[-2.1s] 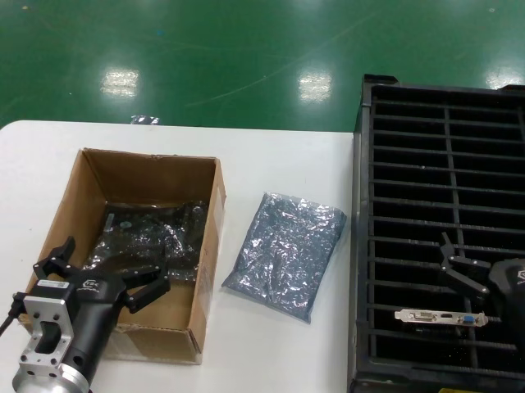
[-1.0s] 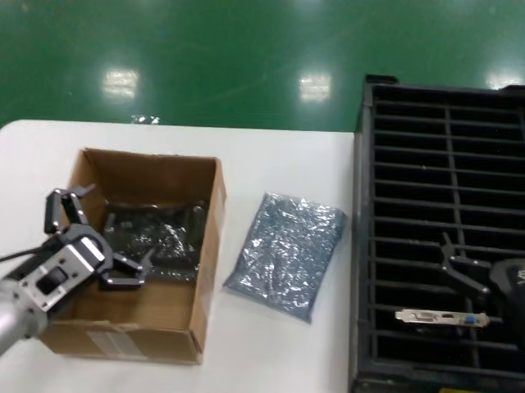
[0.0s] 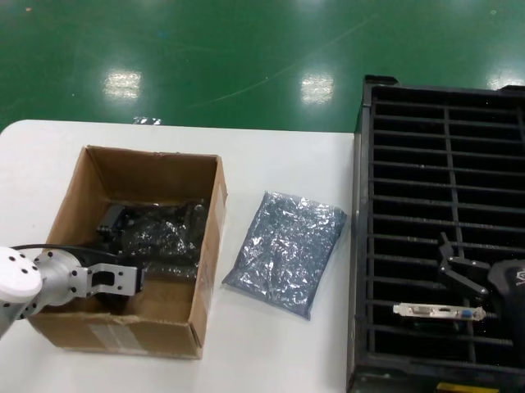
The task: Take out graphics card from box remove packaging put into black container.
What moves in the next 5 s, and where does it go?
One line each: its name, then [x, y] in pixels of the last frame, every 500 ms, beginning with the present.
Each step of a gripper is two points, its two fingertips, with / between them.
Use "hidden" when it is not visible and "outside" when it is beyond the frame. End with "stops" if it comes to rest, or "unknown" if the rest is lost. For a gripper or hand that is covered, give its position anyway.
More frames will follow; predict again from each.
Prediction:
translucent antistatic bag: [150, 238] [153, 231] [155, 227] [156, 223] [156, 223] [157, 220] [159, 217] [158, 214] [153, 200] [138, 161] [163, 162]
black graphics card with metal bracket: [160, 236] [164, 229] [165, 225] [166, 222] [166, 222] [166, 220] [166, 218] [164, 216] [160, 204] [149, 168] [174, 171]
robot's left gripper: [144, 220]/[140, 286] [151, 204]/[146, 269] [147, 190]/[143, 255] [147, 174]/[147, 238] [144, 175]/[144, 236] [146, 182]/[146, 231] [146, 192]/[146, 221] [146, 204]/[146, 214] [139, 187]/[139, 191] [124, 146]/[124, 150] [137, 137]/[138, 141]

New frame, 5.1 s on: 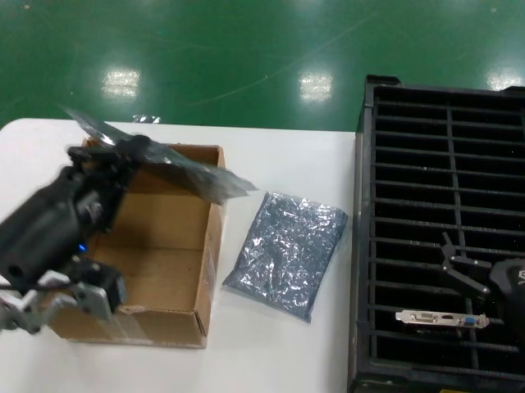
translucent antistatic bag: [168, 162] [185, 176] [202, 190] [212, 199] stops
black graphics card with metal bracket: [179, 172] [190, 184] [202, 197] [209, 204] stops
robot's left gripper: [150, 145]/[150, 149] [186, 169]/[187, 174] stops
robot's right gripper: [438, 239]/outside [437, 238]/outside [361, 227]/[443, 201] [318, 219]/[385, 190] [303, 215]/[350, 192] [303, 228]/[322, 216] [277, 269]/[281, 265] [274, 266]/[277, 263] [281, 236]/[285, 233] [282, 224]/[285, 221] [268, 230]/[272, 227]

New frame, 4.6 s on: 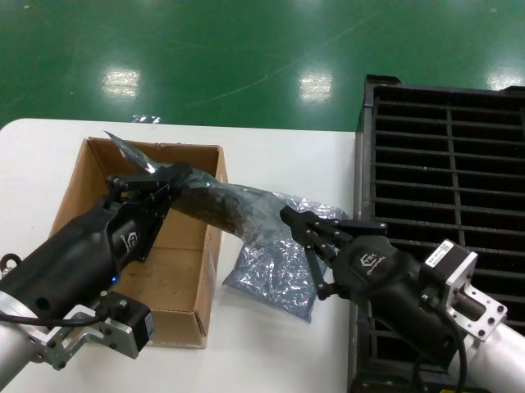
translucent antistatic bag: [212, 199] [212, 199] [211, 199] [209, 197] [207, 196] [205, 197] [203, 193] [208, 185] [212, 178] [210, 167] [205, 163]
black graphics card with metal bracket: [209, 204] [209, 204] [209, 204] [209, 203] [208, 202] [206, 203] [203, 204] [216, 197] [239, 191] [324, 187] [424, 188]
robot's right gripper: [280, 223]/[284, 220] [266, 233]/[269, 229] [250, 236]/[253, 233] [241, 234]/[244, 231] [239, 228]/[242, 225] [233, 237]/[249, 223] [214, 231]/[234, 216] [233, 213]/[241, 208] [269, 208]/[277, 203] [352, 220]/[361, 214] [471, 217]/[481, 211]

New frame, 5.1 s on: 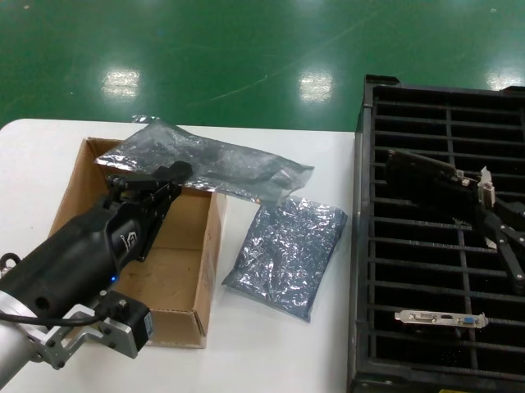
black graphics card with metal bracket: [441, 188] [442, 189] [449, 217] [455, 245] [454, 263] [445, 262] [441, 264] [438, 265] [438, 263] [435, 262] [432, 260]
robot's right gripper: [478, 218]/[488, 212] [474, 219]/[484, 213] [440, 238]/[447, 230] [486, 274]/[491, 264] [490, 268]/[493, 257] [477, 266]/[479, 255] [472, 278]/[474, 267] [469, 277]/[470, 266] [472, 268]/[473, 257] [468, 272]/[468, 260] [462, 264]/[462, 252]

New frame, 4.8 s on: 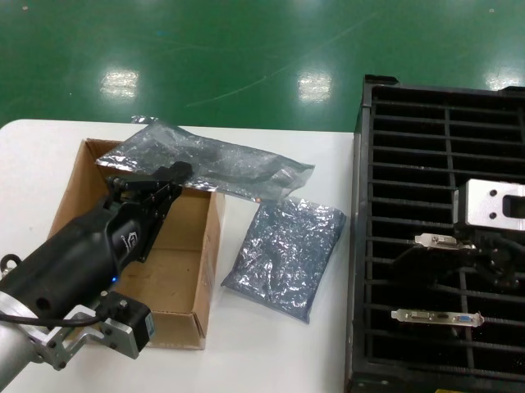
translucent antistatic bag: [203, 164] [203, 164] [203, 164] [203, 164] [203, 164] [203, 164] [211, 164] [250, 166] [305, 248] [295, 273] [285, 297]
black graphics card with metal bracket: [431, 260] [432, 258] [434, 258] [437, 261] [429, 265] [409, 270] stops
robot's left gripper: [186, 169]/[187, 174] [186, 169]/[187, 174] [186, 169]/[187, 174] [186, 169]/[187, 174] [186, 169]/[187, 174] [186, 169]/[187, 174] [186, 169]/[187, 174] [220, 177]/[222, 182] [265, 263]/[269, 267] [233, 276]/[239, 278] [234, 235]/[253, 241]
robot's right gripper: [463, 266]/[463, 255] [462, 261]/[463, 250] [457, 259]/[458, 248] [459, 267]/[460, 256] [463, 264]/[463, 253] [463, 272]/[464, 245] [465, 284]/[466, 232] [468, 298]/[471, 217] [470, 302]/[472, 211] stops

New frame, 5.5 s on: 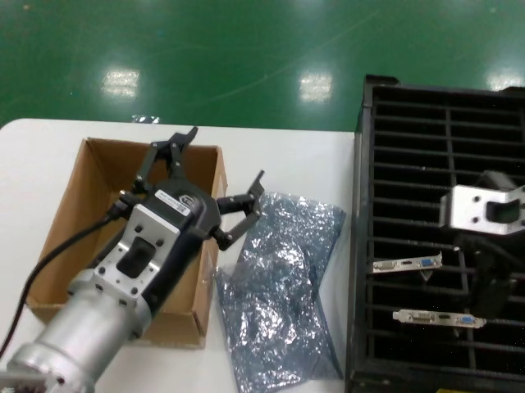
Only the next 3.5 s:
robot's left gripper: [207, 141]/[253, 171] [188, 147]/[264, 192] [166, 160]/[254, 203] [140, 179]/[229, 211] [107, 208]/[195, 226] [76, 239]/[163, 247] stops
robot's right gripper: [458, 305]/[461, 214] [363, 314]/[372, 224] [292, 295]/[321, 206] [285, 249]/[342, 174] [350, 219]/[428, 177] [439, 242]/outside [442, 244]/outside [442, 244]/outside

